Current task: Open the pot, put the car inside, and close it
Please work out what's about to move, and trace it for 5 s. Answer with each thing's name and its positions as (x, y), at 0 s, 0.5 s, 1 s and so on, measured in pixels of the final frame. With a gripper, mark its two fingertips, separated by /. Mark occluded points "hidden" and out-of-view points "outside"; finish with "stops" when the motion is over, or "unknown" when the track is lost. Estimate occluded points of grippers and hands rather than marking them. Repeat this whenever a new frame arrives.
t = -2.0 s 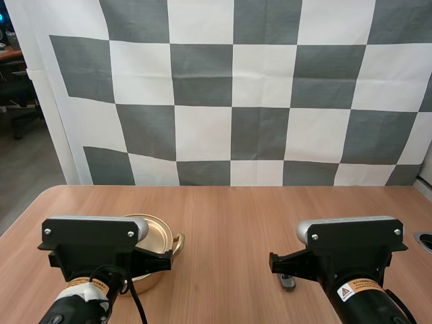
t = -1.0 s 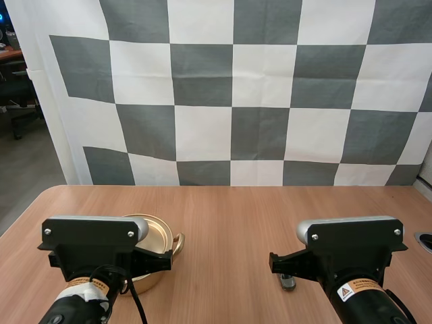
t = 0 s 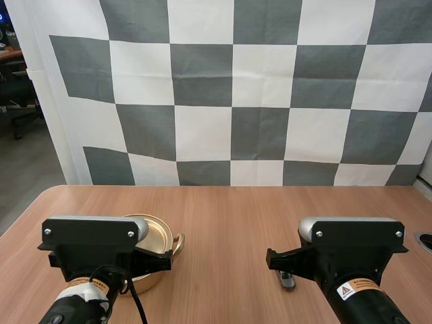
robot's left gripper: (132, 229)/(132, 229) (123, 193)/(123, 193) (123, 192)/(123, 192) (105, 143)/(105, 143) (104, 95)/(104, 95) (106, 82)/(106, 82) (106, 179)/(106, 179) (124, 187)/(127, 188) (98, 179)/(138, 197) (96, 205)/(139, 214) (107, 229)/(147, 237)
robot's right gripper: (306, 229)/(306, 229) (308, 230)/(308, 230) (307, 226)/(307, 226) (337, 178)/(337, 178) (356, 142)/(356, 142) (314, 165)/(314, 165) (295, 190)/(295, 190) stops

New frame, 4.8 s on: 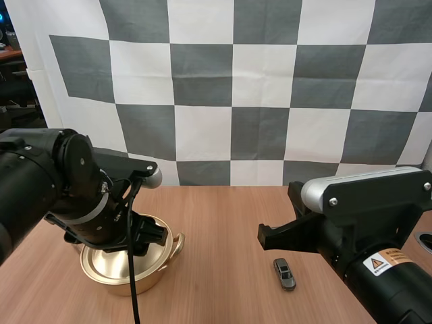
gold pot lid with black knob: (126, 248) (126, 248) (126, 248) (127, 247) (128, 246) (126, 240) (121, 195) (107, 142) (86, 130) stops
robot's left gripper: (104, 240)/(145, 249) (111, 233)/(148, 241) (111, 233)/(147, 242) (112, 233)/(147, 242) (116, 233)/(149, 242) (120, 233)/(135, 237) (115, 177)/(130, 180) (95, 130)/(115, 134) (71, 118)/(95, 123) stops
robot's right gripper: (295, 190)/(295, 190) (295, 190)/(295, 190) (295, 190)/(295, 190) (295, 190)/(295, 190) (295, 190)/(295, 190) (295, 190)/(295, 190) (296, 189)/(296, 189) (303, 195)/(303, 195) (286, 236)/(287, 236) (279, 247)/(299, 240) (269, 222)/(304, 208)

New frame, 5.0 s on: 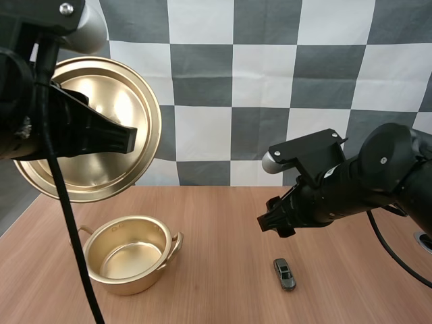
robot's right gripper: (269, 222)/(304, 208) (275, 267)/(307, 255) (276, 261)/(307, 249) (275, 268)/(305, 257) (273, 280)/(301, 270) (280, 275)/(292, 271) (280, 276)/(290, 272) (271, 276)/(295, 266) (271, 275)/(295, 265) stops

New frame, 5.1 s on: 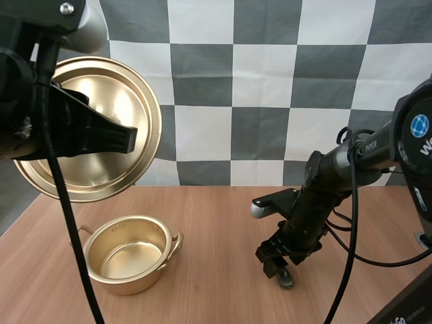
gold pot lid with black knob: (85, 130) (85, 130) (85, 130) (85, 130) (77, 128) (68, 127) (58, 125) (37, 112) (17, 99) (0, 89) (0, 89)
dark gray toy car: (282, 273) (282, 273) (282, 274) (286, 279) (275, 246) (259, 204) (244, 161) (214, 185) (184, 210) (155, 225) (127, 230)
robot's left gripper: (70, 118)/(94, 123) (70, 118)/(94, 123) (70, 118)/(94, 123) (70, 118)/(94, 123) (70, 118)/(94, 123) (70, 118)/(94, 123) (36, 111)/(63, 118) outside outside stops
robot's right gripper: (269, 273)/(295, 261) (269, 288)/(294, 277) (270, 290)/(293, 278) (274, 294)/(286, 289) (260, 265)/(271, 262) (240, 171)/(252, 169) (225, 151)/(239, 148) (165, 173)/(177, 167) (140, 213)/(151, 205) (138, 225)/(148, 219) (119, 208)/(129, 202)

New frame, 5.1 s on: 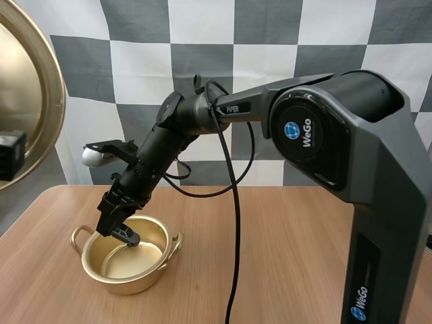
gold pot lid with black knob: (0, 89) (0, 89) (0, 89) (0, 89) (0, 89) (0, 89) (0, 89) (0, 90) (25, 111) (67, 147) (97, 177)
dark gray toy car: (121, 233) (128, 241) (128, 246) (126, 243) (126, 256) (126, 263) stops
robot's left gripper: outside outside outside outside outside outside outside outside outside (46, 135)/(70, 141) (92, 172)/(109, 177)
robot's right gripper: (115, 213)/(125, 207) (110, 242)/(119, 234) (111, 246)/(120, 238) (112, 246)/(121, 239) (112, 243)/(125, 236) (111, 246)/(128, 235) (103, 212)/(120, 202) (135, 203)/(156, 186) (214, 131)/(239, 115) (272, 91)/(306, 79) outside

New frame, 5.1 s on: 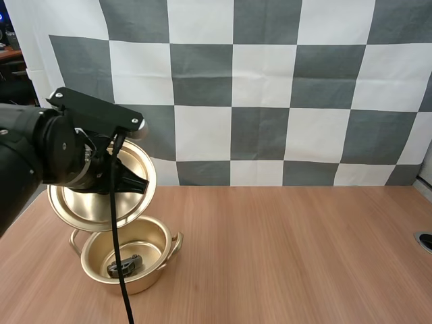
gold pot lid with black knob: (102, 183) (115, 214) (122, 227) (125, 238) (126, 244) stops
robot's left gripper: (95, 173)/(111, 178) (111, 202)/(125, 206) (120, 215)/(133, 219) (123, 225)/(136, 228) (124, 230)/(136, 234) (112, 227)/(144, 237) (112, 206)/(144, 216) (123, 181)/(123, 181) (96, 140)/(96, 140) (95, 126)/(95, 126) (106, 154)/(107, 154)
robot's right gripper: outside outside outside outside outside outside outside outside outside (396, 7)/(396, 7) (365, 98)/(365, 98)

